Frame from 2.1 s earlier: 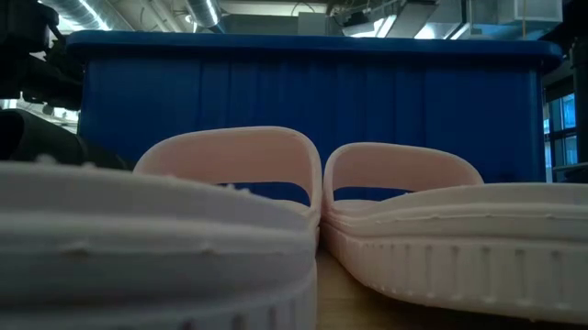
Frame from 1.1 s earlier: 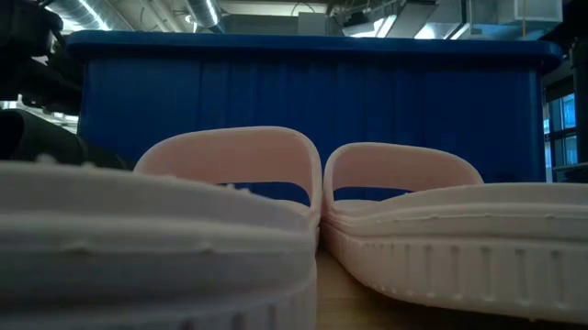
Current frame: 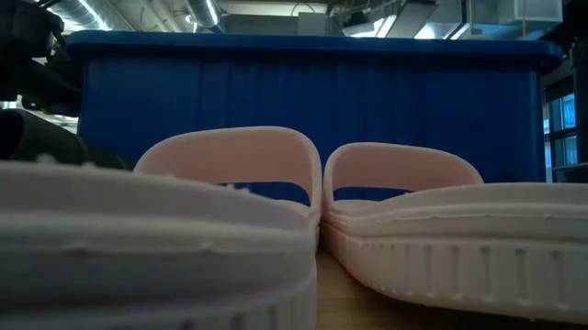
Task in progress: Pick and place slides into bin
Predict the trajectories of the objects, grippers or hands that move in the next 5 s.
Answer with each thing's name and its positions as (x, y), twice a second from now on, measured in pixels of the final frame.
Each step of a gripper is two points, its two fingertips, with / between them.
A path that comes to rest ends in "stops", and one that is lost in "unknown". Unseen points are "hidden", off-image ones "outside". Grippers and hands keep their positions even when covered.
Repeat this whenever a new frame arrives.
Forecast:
right gripper: outside outside outside outside outside (367, 50)/(390, 50) (359, 61)/(382, 61) (352, 88)/(375, 88) (351, 120)/(374, 120) (351, 141)/(374, 141) (351, 149)/(374, 149)

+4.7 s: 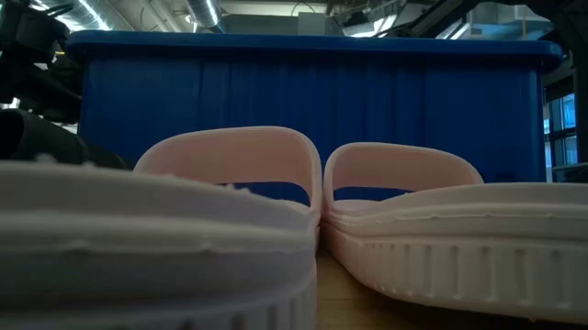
right gripper: (351, 147)/(374, 147) (351, 151)/(374, 151) (351, 156)/(374, 156) (351, 156)/(374, 156) (345, 143)/(378, 143) (339, 129)/(381, 129) (336, 109)/(377, 109) (339, 131)/(377, 131) (344, 141)/(377, 141) (331, 96)/(355, 100) (314, 37)/(328, 46)

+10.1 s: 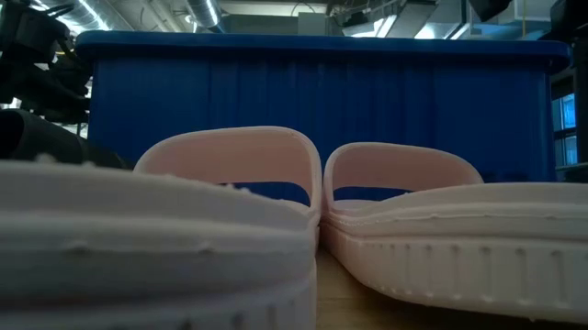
black slide sandal: hidden hidden hidden hidden hidden hidden hidden hidden hidden (515, 84) (375, 16)

